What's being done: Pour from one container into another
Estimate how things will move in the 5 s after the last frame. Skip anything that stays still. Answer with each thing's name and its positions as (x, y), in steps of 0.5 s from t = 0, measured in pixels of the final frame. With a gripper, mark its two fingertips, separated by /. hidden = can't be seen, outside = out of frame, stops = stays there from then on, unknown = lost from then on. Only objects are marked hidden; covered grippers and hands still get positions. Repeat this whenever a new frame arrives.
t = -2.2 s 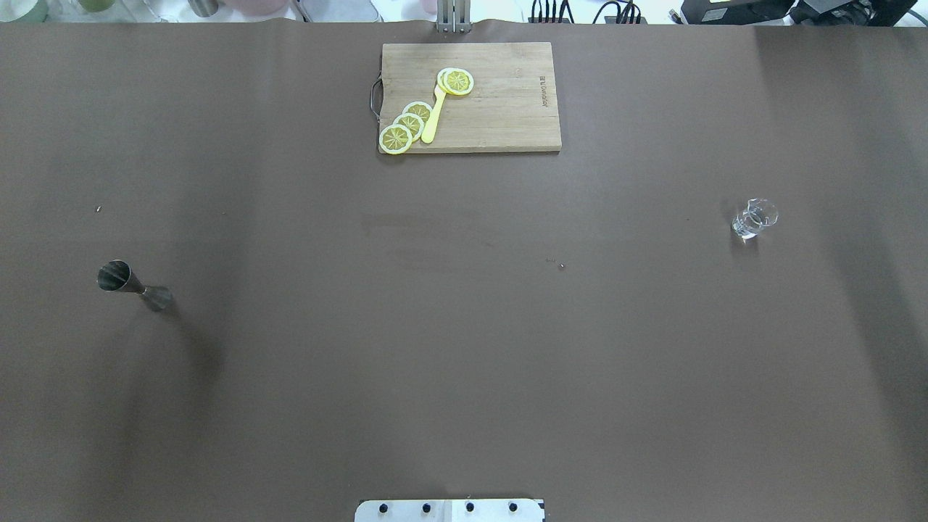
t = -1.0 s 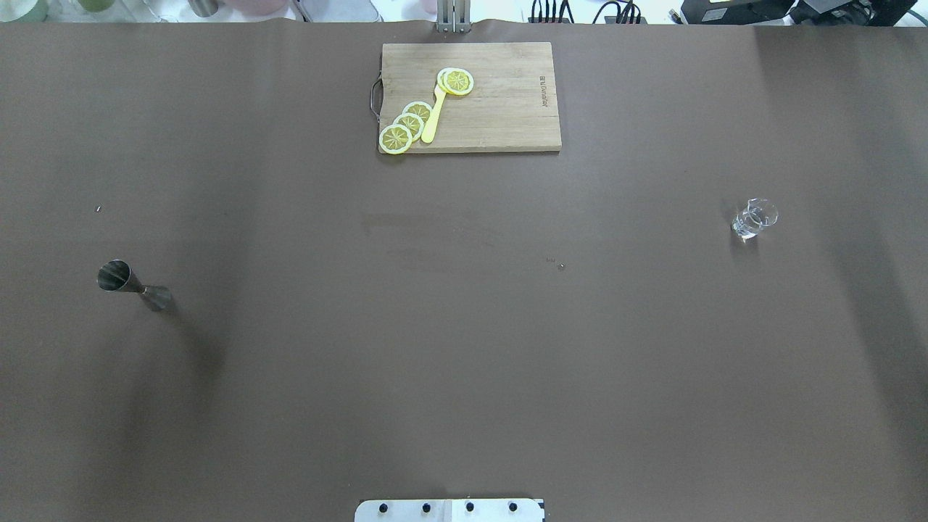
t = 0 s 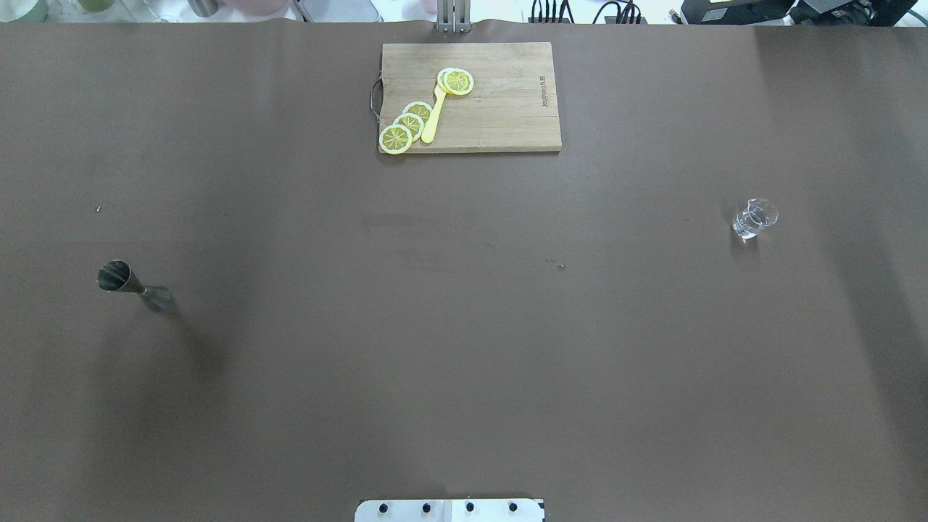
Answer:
robot's left gripper: outside outside outside outside outside outside outside/(26, 108) outside/(42, 144) outside/(24, 165) outside/(37, 182) outside/(60, 200)
robot's right gripper: outside outside outside outside outside outside outside outside outside (925, 234)/outside (888, 232)/(910, 191)

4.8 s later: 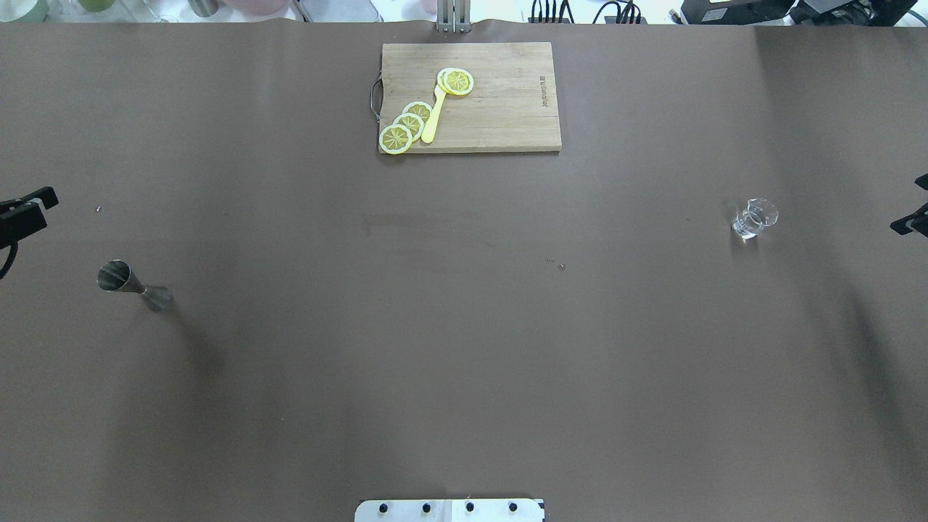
robot's left gripper: outside/(51, 192) (19, 216)/(81, 224) (49, 243)/(109, 251) (80, 252)/(137, 259) (101, 257)/(155, 263) (115, 265)/(167, 269) (122, 269)/(171, 273) (129, 270)/(166, 272) (143, 268)/(156, 269) (145, 266)/(156, 267) (154, 261)/(165, 261)
robot's right gripper: (901, 226)/(924, 186) (868, 228)/(894, 194) (840, 225)/(876, 202) (801, 238)/(838, 217) (779, 249)/(817, 225) (775, 242)/(814, 216) (766, 237)/(805, 212) (744, 227)/(782, 203) (745, 236)/(780, 211) (750, 233)/(786, 208) (731, 239)/(767, 214)

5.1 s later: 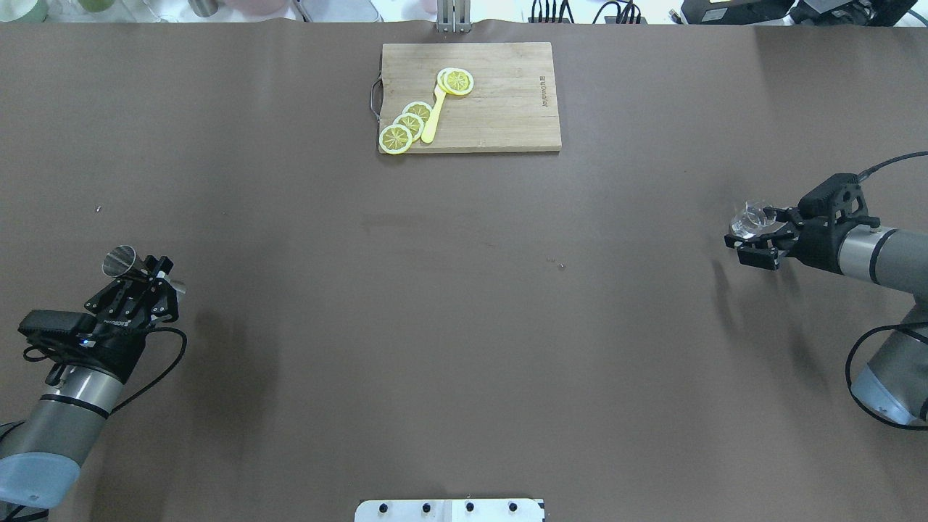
steel jigger: (142, 276) (166, 279) (215, 287) (247, 281) (302, 271) (356, 258) (423, 230) (484, 218) (504, 224) (515, 233) (525, 237)
small clear glass cup: (753, 222) (751, 222) (750, 222) (749, 223) (746, 221) (735, 206) (707, 182) (684, 178) (665, 188) (646, 200) (625, 211)
robot's left gripper: (158, 259)/(169, 260) (191, 266)/(201, 268) (232, 276)/(242, 280) (265, 263)/(275, 270) (317, 265)/(325, 274) (371, 259)/(379, 269) (426, 232)/(433, 243) (486, 222)/(491, 232) (506, 242)/(509, 254) (520, 249)/(521, 262) (525, 246)/(526, 258)
robot's right gripper: (728, 240)/(764, 214) (716, 237)/(751, 212) (717, 234)/(748, 211) (721, 230)/(745, 212) (725, 227)/(743, 213) (722, 213)/(741, 200) (687, 194)/(707, 178) (663, 193)/(680, 173) (646, 201)/(663, 179) (628, 208)/(644, 184) (613, 233)/(629, 206)

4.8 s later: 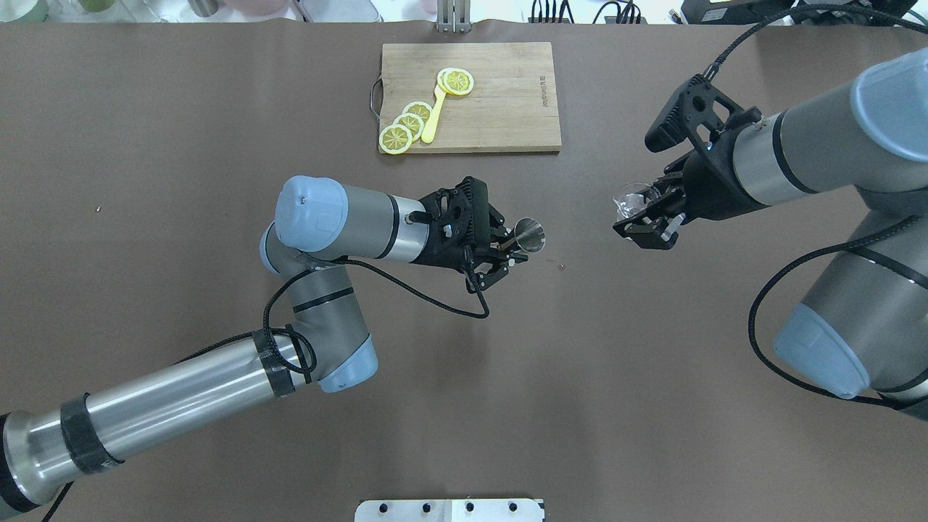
steel jigger: (522, 239) (530, 233) (540, 228) stops
small clear glass cup: (634, 209) (610, 215) (599, 215) (608, 201) (595, 209) (584, 222) (583, 223) (583, 223) (583, 225) stops
robot's left gripper: (524, 247)/(525, 259) (534, 239)/(535, 251) (544, 236)/(546, 248) stops
robot's right gripper: (620, 226)/(636, 200) (596, 239)/(610, 210) (584, 245)/(596, 215) (596, 229)/(607, 198) (587, 235)/(597, 204) (578, 250)/(588, 220) stops

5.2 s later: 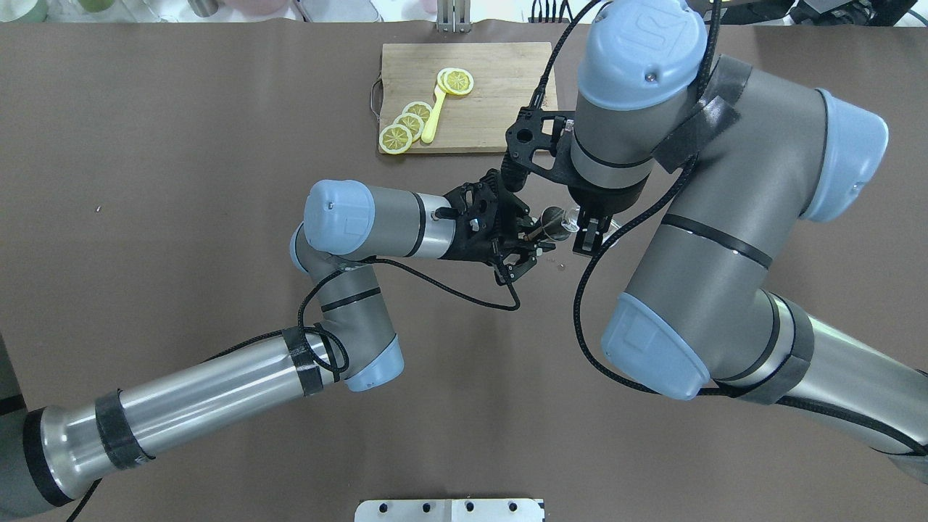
steel jigger: (545, 228) (545, 228) (545, 228) (545, 228) (545, 228) (547, 229) (521, 238) (471, 248) (410, 256) (339, 265) (261, 263)
small clear glass cup: (592, 226) (592, 229) (589, 229) (589, 226) (593, 218) (599, 193) (633, 188) (657, 181) (686, 166) (736, 148) (773, 144)
robot's left gripper: (551, 236)/(552, 248) (551, 236)/(553, 249) (550, 236)/(552, 248) (551, 236)/(552, 249) (552, 236)/(553, 249) (551, 237)/(553, 250) (526, 243)/(528, 256) (487, 251)/(488, 264) (427, 252)/(429, 265) (362, 264)/(364, 277) (288, 263)/(291, 276)
robot's right gripper: (586, 247)/(594, 215) (588, 248)/(595, 215) (583, 247)/(589, 214) (585, 244)/(591, 211) (583, 239)/(590, 205) (593, 221)/(600, 187) (632, 218)/(642, 184) (642, 205)/(656, 176) (654, 197)/(671, 172) (707, 165)/(728, 145) (752, 158)/(776, 142)

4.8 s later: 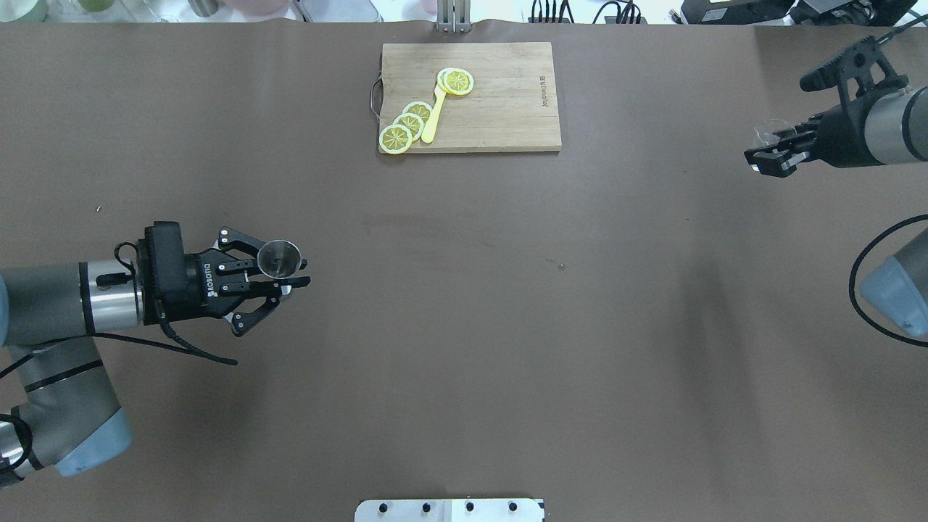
steel jigger: (287, 271) (218, 244) (178, 205) (150, 197) (135, 217) (115, 243) (100, 256) (92, 265) (87, 270) stops
small clear glass cup: (768, 141) (778, 150) (764, 161) (736, 185) (731, 205) (732, 217) (728, 227) (724, 233) stops
robot's left gripper: (312, 267)/(315, 280) (248, 239)/(254, 250) (207, 194)/(217, 202) (171, 180)/(184, 185) (156, 197)/(168, 200) (135, 223)/(147, 226) (116, 239)/(128, 241) (106, 247)/(118, 249) (103, 253)/(114, 254) (98, 255)/(110, 256) (92, 255)/(104, 256)
robot's right gripper: (741, 158)/(765, 141) (759, 159)/(783, 146) (751, 165)/(775, 154) (718, 187)/(741, 177) (708, 207)/(731, 196) (710, 218)/(732, 206) (706, 230)/(728, 219) (703, 235)/(724, 224) (701, 238)/(723, 226) (696, 244)/(735, 223) (715, 254)/(756, 231)

